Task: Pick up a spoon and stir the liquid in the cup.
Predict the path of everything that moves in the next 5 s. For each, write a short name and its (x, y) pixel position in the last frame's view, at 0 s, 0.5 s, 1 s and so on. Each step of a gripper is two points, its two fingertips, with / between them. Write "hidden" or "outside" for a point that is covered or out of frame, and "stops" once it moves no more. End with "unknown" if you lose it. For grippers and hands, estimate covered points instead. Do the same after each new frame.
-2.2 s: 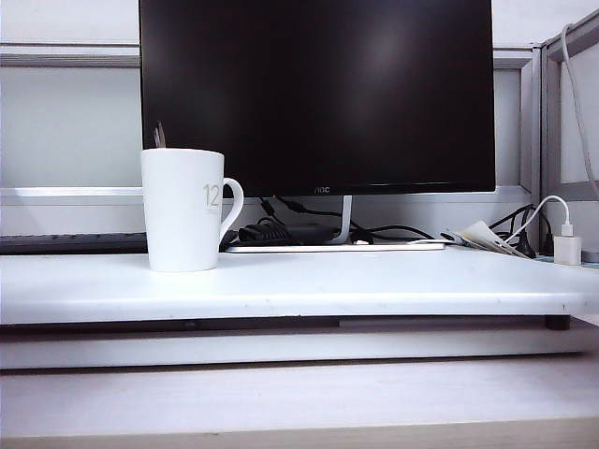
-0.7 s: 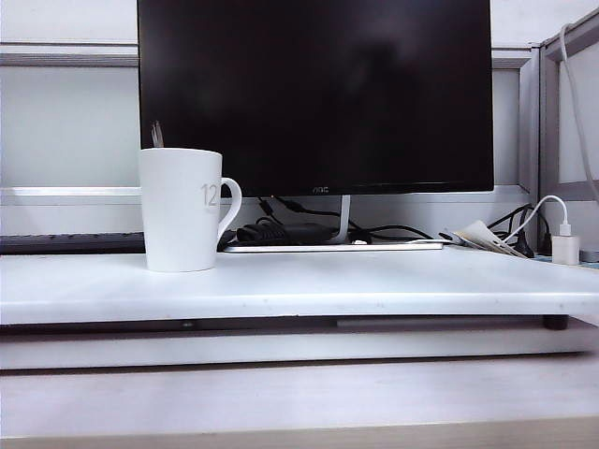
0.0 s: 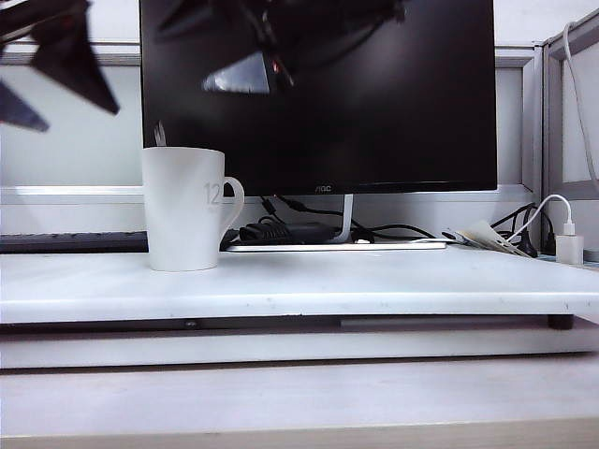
metal spoon: (173, 194) (173, 194) (173, 194) (173, 194) (173, 193) (172, 190) (185, 152) (188, 151) (198, 175) (187, 177) (172, 155)
robot's left gripper: (39, 126)/(109, 110) (65, 136)/(129, 127) (70, 146)/(132, 134) (56, 170)/(119, 153) (50, 175)/(113, 158) (63, 164)/(124, 148) (112, 113)/(167, 97) (123, 130)/(177, 114) (114, 141)/(168, 127) (111, 146)/(166, 132) (110, 146)/(166, 132)
robot's right gripper: (156, 31)/(207, 80) (157, 78)/(201, 101) (126, 116)/(173, 132) (129, 125)/(154, 132) (131, 137)/(153, 143) (147, 124)/(149, 124) (186, 69)/(187, 70) (184, 86)/(185, 87) (173, 89)/(174, 90) (189, 100)/(190, 101) (173, 103)/(174, 103)

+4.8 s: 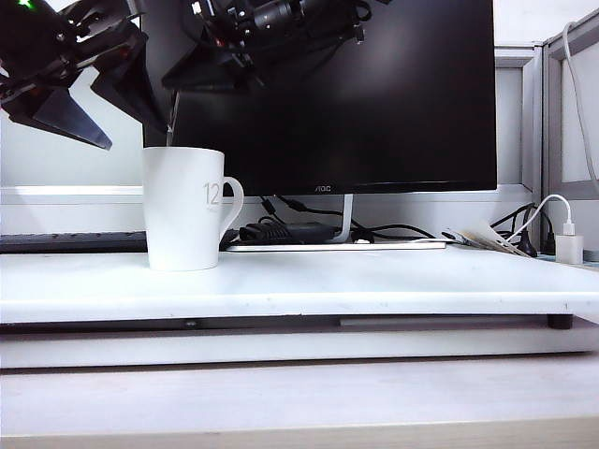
metal spoon: (168, 156) (177, 154) (191, 175) (181, 159) (191, 187) (169, 158) (194, 185) (185, 193) (192, 187) (191, 190) (199, 183)
robot's right gripper: (166, 83)/(167, 84) (192, 109)/(194, 110) (163, 93)/(165, 94) (177, 86)/(178, 87) (175, 118)/(176, 119) (169, 81)/(170, 81) (192, 132)/(193, 133) (158, 99)/(159, 100) (194, 128)/(196, 129) (165, 100)/(166, 100) (189, 113)/(191, 113)

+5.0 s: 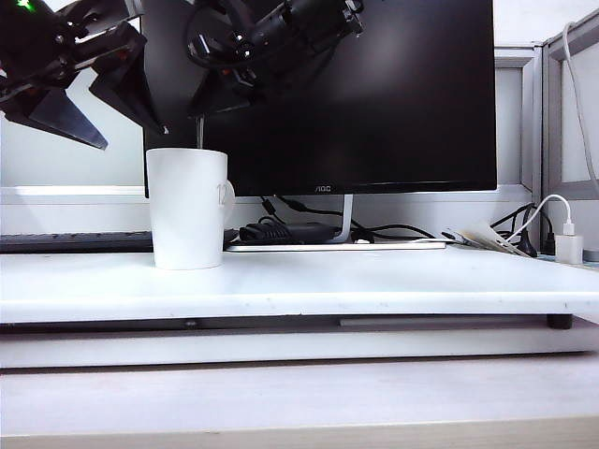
metal spoon: (199, 182) (187, 194) stops
robot's left gripper: (107, 146)/(163, 134) (106, 147)/(162, 135) outside outside outside outside outside outside outside outside outside
robot's right gripper: (189, 112)/(190, 113) (158, 101)/(208, 114) outside outside outside outside (579, 155)/outside (593, 223)/outside outside outside outside

